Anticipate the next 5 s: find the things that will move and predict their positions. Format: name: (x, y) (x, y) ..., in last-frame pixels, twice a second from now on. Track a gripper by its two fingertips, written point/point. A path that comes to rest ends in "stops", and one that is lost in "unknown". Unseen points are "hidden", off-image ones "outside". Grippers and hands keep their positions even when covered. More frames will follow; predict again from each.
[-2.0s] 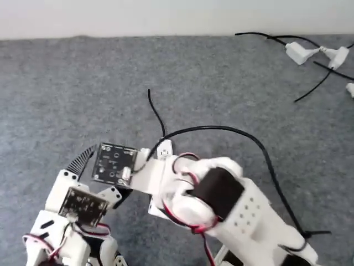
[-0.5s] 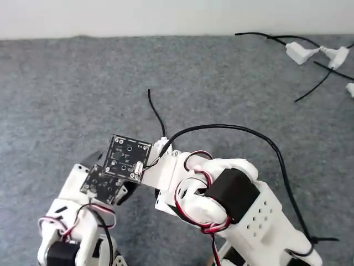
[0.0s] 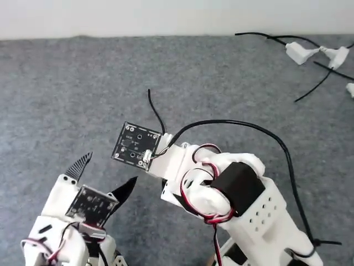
white two-prong plug: hidden hidden hidden hidden hidden (173, 181) (186, 182) (196, 186) (203, 190) (204, 193) hidden
left gripper: (92, 152)/(138, 176) (100, 152)/(144, 179) (106, 153)/(148, 181) (110, 152)/(149, 181) (113, 150)/(150, 181) (100, 147)/(141, 167) (96, 146)/(138, 164) (95, 146)/(136, 162) stops
right gripper: (165, 167)/(163, 175) (164, 171)/(161, 179) (162, 174)/(159, 182) (162, 175)/(160, 183) (163, 176)/(160, 183) (177, 177)/(174, 185) (194, 180)/(191, 187) (204, 184)/(202, 190) (211, 188)/(209, 195) (211, 193)/(208, 200) (206, 195)/(203, 201)

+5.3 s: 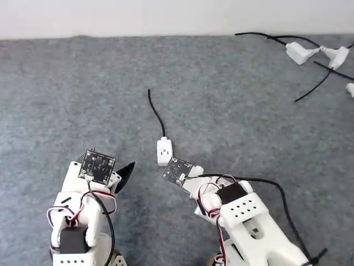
white two-prong plug: hidden hidden (199, 197) (199, 196) (188, 192) (189, 184) hidden hidden hidden hidden (164, 182)
left gripper: (95, 148)/(135, 162) (95, 148)/(135, 162) (95, 148)/(135, 162) (95, 148)/(135, 162) (92, 146)/(134, 159) (113, 148)/(155, 178) (116, 146)/(155, 183) (117, 147)/(155, 184) (117, 149)/(155, 183) (118, 151)/(155, 183) (120, 151)/(155, 181)
right gripper: (204, 196)/(200, 202) (205, 196)/(201, 202) (205, 195)/(202, 202) (206, 195)/(202, 202) (195, 191)/(191, 197) (191, 183)/(189, 191) (181, 184)/(179, 192) (174, 183)/(172, 191) (171, 183)/(170, 191) (168, 183)/(167, 190) (171, 179)/(170, 187)

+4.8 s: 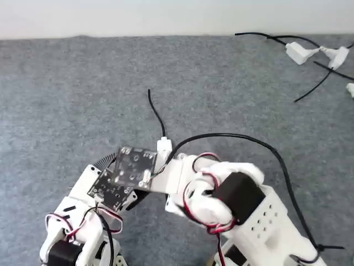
white two-prong plug: hidden (165, 182) (183, 184) (191, 187) (196, 191) (201, 194) (202, 195) (202, 197) (202, 197) (201, 197) (200, 193)
left gripper: (119, 152)/(155, 183) (119, 151)/(155, 179) (105, 149)/(145, 170) (102, 148)/(143, 168) (102, 147)/(143, 167) (103, 147)/(143, 167) (103, 147)/(144, 167) (103, 147)/(144, 167) (103, 148)/(144, 168) (105, 149)/(145, 169) (110, 149)/(150, 172)
right gripper: (166, 182)/(165, 190) (172, 179)/(171, 187) (190, 181)/(189, 189) (199, 184)/(197, 192) (204, 188)/(203, 195) (210, 191)/(208, 198) (210, 193)/(208, 199) (210, 194)/(208, 201) (209, 195)/(208, 201) (209, 194)/(207, 201) (208, 190)/(206, 197)

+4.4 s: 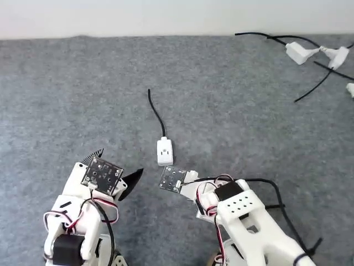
white two-prong plug: (201, 198) (200, 193) (199, 189) hidden hidden hidden hidden hidden hidden (180, 172) (167, 168)
left gripper: (103, 149)/(144, 168) (109, 149)/(149, 171) (115, 149)/(154, 174) (119, 151)/(157, 177) (123, 153)/(160, 181) (127, 155)/(162, 185) (126, 156)/(161, 187) (113, 155)/(150, 181) (52, 147)/(100, 150) (40, 150)/(88, 151) (40, 149)/(88, 151)
right gripper: (209, 195)/(207, 202) (208, 191)/(206, 198) (207, 187)/(206, 193) (198, 184)/(196, 191) (183, 181)/(182, 189) (169, 179)/(167, 187) (167, 181)/(165, 189) (165, 181)/(164, 188) (169, 167)/(170, 175) (180, 163)/(186, 168) (168, 159)/(174, 164)

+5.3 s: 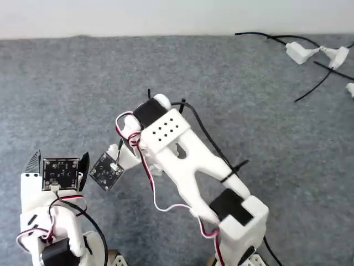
white two-prong plug: (159, 166) (159, 147) (158, 145) (164, 141) (167, 149) (168, 153) (167, 151) (166, 148) (165, 143) (164, 142) (160, 139)
left gripper: (40, 149)/(88, 152) (40, 149)/(88, 152) (40, 149)/(88, 152) (40, 149)/(88, 152) (40, 149)/(88, 152) (40, 149)/(88, 152) (40, 149)/(88, 152) (40, 149)/(88, 152) (40, 149)/(88, 152) (41, 148)/(89, 151) (48, 144)/(95, 149)
right gripper: (160, 157)/(166, 161) (160, 139)/(166, 143) (159, 137)/(165, 141) (166, 133)/(172, 137) (168, 140)/(175, 144) (169, 143)/(175, 147) (168, 142)/(174, 146) (167, 139)/(173, 143) (166, 135)/(172, 139) (165, 134)/(171, 138) (159, 131)/(165, 137)

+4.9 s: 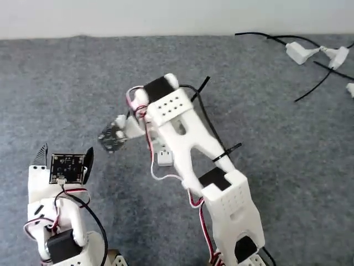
white two-prong plug: (160, 139) hidden hidden hidden hidden hidden (118, 161) hidden hidden (159, 199) (159, 199)
left gripper: (47, 143)/(92, 147) (54, 147)/(106, 155) (60, 152)/(119, 164) (71, 158)/(133, 175) (87, 167)/(146, 189) (99, 169)/(154, 197) (104, 160)/(155, 196) (113, 156)/(155, 198) (100, 150)/(143, 183) (72, 145)/(120, 162) (56, 150)/(104, 156)
right gripper: (161, 131)/(167, 136) (151, 134)/(156, 140) (141, 137)/(145, 144) (132, 141)/(135, 149) (124, 147)/(128, 155) (122, 153)/(124, 161) (127, 157)/(127, 166) (135, 162)/(132, 177) (157, 154)/(151, 177) (191, 156)/(180, 178) (200, 178)/(189, 197)

